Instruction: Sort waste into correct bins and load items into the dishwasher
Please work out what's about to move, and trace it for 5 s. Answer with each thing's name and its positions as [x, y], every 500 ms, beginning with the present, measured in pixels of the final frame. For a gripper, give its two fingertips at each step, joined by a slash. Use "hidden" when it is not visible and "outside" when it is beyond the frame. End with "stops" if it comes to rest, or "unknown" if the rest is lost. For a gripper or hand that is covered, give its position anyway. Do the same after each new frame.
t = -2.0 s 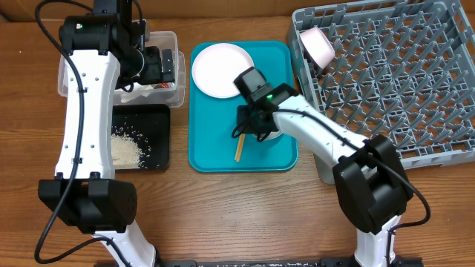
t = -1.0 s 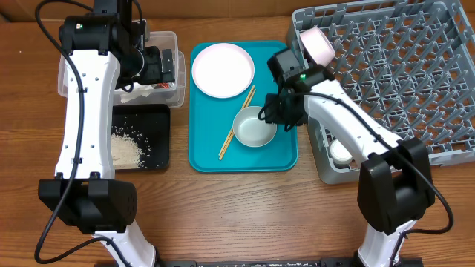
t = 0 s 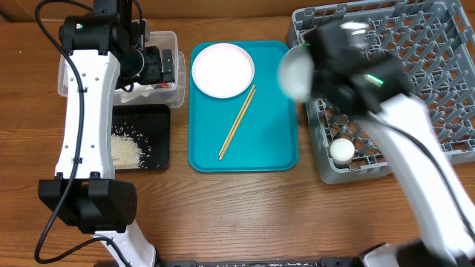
white bowl: [296, 73] [323, 72] [351, 71] [355, 68] [357, 67] [358, 69] [352, 72] [344, 83] [335, 99] [330, 104] [330, 104]
robot's right gripper: [355, 77]/[355, 77] [387, 84]/[387, 84] [373, 86]/[373, 86] [367, 85]/[367, 85] [369, 82]/[369, 82] [369, 83]/[370, 83] [362, 84]/[362, 84] [355, 90]/[359, 90] [324, 99]/[341, 98] [288, 104]/[316, 96] [231, 101]/[252, 98]

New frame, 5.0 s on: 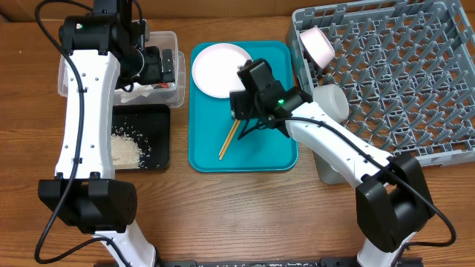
pale pink plate: [223, 70] [223, 70] [222, 69] [222, 67] [223, 69] [223, 69] [225, 73] [222, 85] [223, 89] [249, 52] [310, 22]
robot's right gripper: [231, 101]/[252, 98] [227, 94]/[240, 99] [229, 94]/[241, 99] [235, 90]/[246, 95] [236, 85]/[246, 90] [242, 83]/[250, 87] [246, 90]/[252, 92] [248, 95]/[250, 95] [251, 94]/[251, 94] [273, 45]/[273, 45] [375, 9]/[376, 9]

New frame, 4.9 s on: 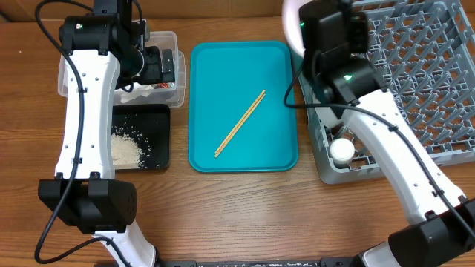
pale pink plate: [304, 21] [349, 30] [363, 35] [362, 38] [362, 41] [361, 41] [361, 41] [361, 41] [362, 40] stops
robot's right gripper: [362, 14]/[362, 14] outside [388, 12]/[388, 12] [357, 31]/[391, 18] [344, 11]/[389, 14] [281, 54]/[316, 52] [259, 78]/[292, 67] [265, 79]/[298, 68] [269, 74]/[302, 64] [269, 71]/[302, 62] [273, 67]/[305, 58]

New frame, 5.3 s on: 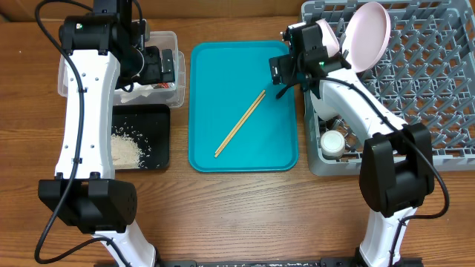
wooden chopstick: [240, 125] [240, 125] [240, 125] [240, 125] [240, 125] [241, 126] [242, 128] [245, 129] [250, 129] stops
robot's right gripper: [275, 68]/[307, 59] [250, 65]/[280, 65] [248, 104]/[268, 110] [243, 122]/[258, 126] [243, 123]/[256, 126] [237, 122]/[251, 125] [240, 124]/[247, 125] [244, 125]/[247, 126] [244, 125]/[257, 126] [247, 120]/[263, 121] [252, 115]/[268, 115]

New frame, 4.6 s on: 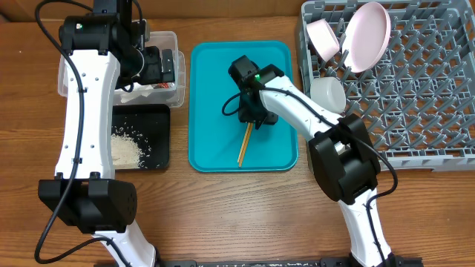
wooden chopstick: [250, 129] [250, 129] [250, 129] [250, 129] [253, 130] [261, 131] [289, 85] [379, 93] [361, 119] stops
robot's right gripper: [249, 117]/[265, 118] [253, 115]/[269, 115] [253, 112]/[269, 114] [254, 113]/[269, 115] [253, 115]/[269, 118] [263, 117]/[263, 117] [293, 59]/[293, 59] [374, 71]/[374, 71] [347, 91]/[383, 79] [314, 58]/[346, 59] [240, 88]/[265, 88]

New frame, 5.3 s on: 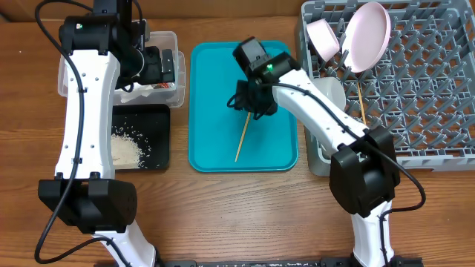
wooden chopstick: [246, 124] [246, 124] [250, 127] [268, 124] [329, 94] [373, 82] [368, 98] [352, 106] stops
robot's right gripper: [241, 107]/[258, 109] [247, 112]/[260, 115] [249, 121]/[258, 123] [255, 125]/[256, 125] [317, 60]/[317, 60] [382, 67]/[382, 67] [367, 88]/[376, 86] [343, 86]/[377, 81] [349, 79]/[389, 71] [352, 78]/[394, 73] [377, 45]/[432, 32]

